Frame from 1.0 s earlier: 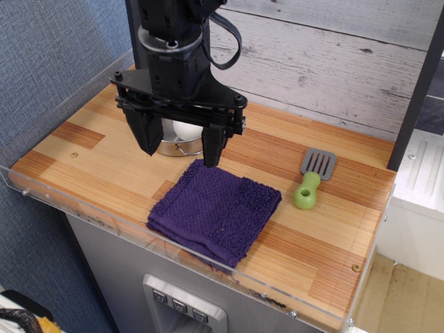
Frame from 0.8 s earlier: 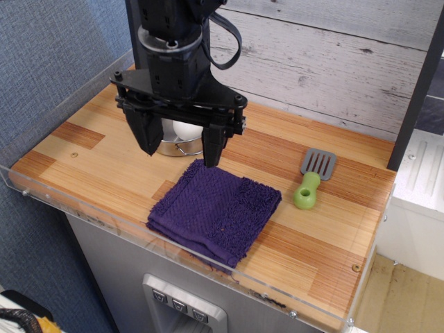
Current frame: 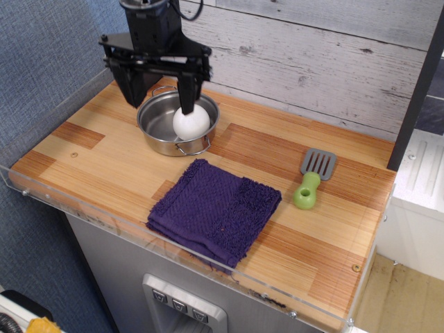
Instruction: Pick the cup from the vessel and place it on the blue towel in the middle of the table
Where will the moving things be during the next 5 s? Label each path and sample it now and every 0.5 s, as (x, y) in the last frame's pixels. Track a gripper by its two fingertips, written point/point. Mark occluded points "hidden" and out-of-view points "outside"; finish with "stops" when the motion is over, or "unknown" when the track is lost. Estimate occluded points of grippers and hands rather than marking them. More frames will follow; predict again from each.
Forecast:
white toy mushroom: (191, 123) (191, 123) (184, 119) (186, 121) (184, 124) (176, 102) (170, 74) (195, 123) (174, 164) (183, 179) (203, 182)
folded purple-blue towel: (214, 212) (214, 212) (214, 212) (214, 212) (214, 212) (214, 212) (214, 212) (214, 212) (214, 212) (216, 213) (233, 224)
black robot gripper: (136, 107)/(187, 114) (145, 112)/(187, 118) (157, 117)/(199, 123) (164, 129)/(205, 135) (164, 137)/(201, 141) (156, 117)/(196, 122) (149, 92)/(192, 96) (174, 142)/(220, 147) (152, 180)/(198, 191) (162, 192)/(205, 202) (180, 195)/(224, 206)

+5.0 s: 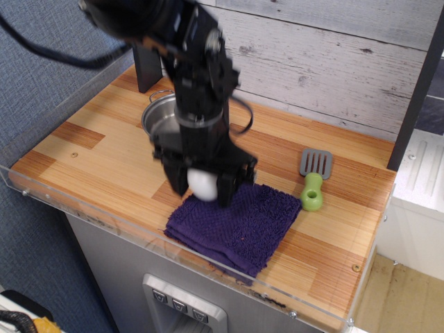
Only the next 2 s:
white toy mushroom: (203, 182) (219, 168) (248, 191) (228, 188) (223, 200)
black robot gripper: (180, 195)/(224, 206) (194, 182)/(241, 195) (223, 205)/(270, 221) (199, 199)/(248, 213) (180, 196)/(235, 211)

